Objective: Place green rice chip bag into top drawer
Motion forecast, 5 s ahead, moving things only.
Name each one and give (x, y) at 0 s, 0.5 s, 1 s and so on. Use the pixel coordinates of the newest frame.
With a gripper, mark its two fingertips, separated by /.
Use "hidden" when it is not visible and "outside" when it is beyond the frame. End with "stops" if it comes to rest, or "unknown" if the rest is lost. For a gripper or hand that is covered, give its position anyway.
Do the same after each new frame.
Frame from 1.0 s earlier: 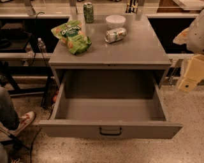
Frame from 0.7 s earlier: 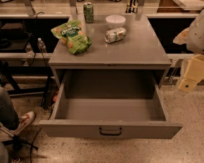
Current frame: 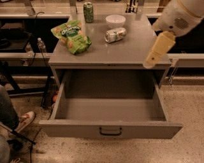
robot gripper: (147, 67)/(152, 28) (120, 51)/(129, 24) (105, 45)/(117, 22) (93, 44)/(109, 25) (80, 43)/(101, 28) (66, 44)/(90, 29) (58, 44)/(83, 31) (58, 44)/(83, 31) (59, 43)/(83, 32) (63, 44)/(80, 34) (67, 45)/(77, 36)

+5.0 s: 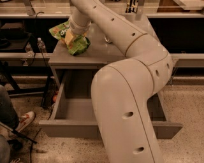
green rice chip bag: (71, 38) (72, 40) (79, 44) (80, 47) (84, 62) (87, 76) (90, 84) (93, 89) (96, 85) (99, 85) (101, 86)
robot gripper: (67, 45)/(77, 36) (71, 47)/(77, 40) (81, 52)/(84, 45) (82, 55)/(86, 48) (87, 70)/(91, 62) (92, 84)/(95, 76) (94, 91)/(97, 83) (97, 94)/(99, 87) (98, 90)/(100, 84) (99, 90)/(102, 83) (100, 92)/(105, 82)

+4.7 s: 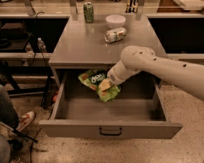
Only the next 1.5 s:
green rice chip bag: (100, 85) (101, 87) (103, 88) (104, 89)
robot gripper: (100, 90)/(102, 83) (101, 93)/(106, 81) (101, 95)/(109, 80) (102, 97)/(111, 78)

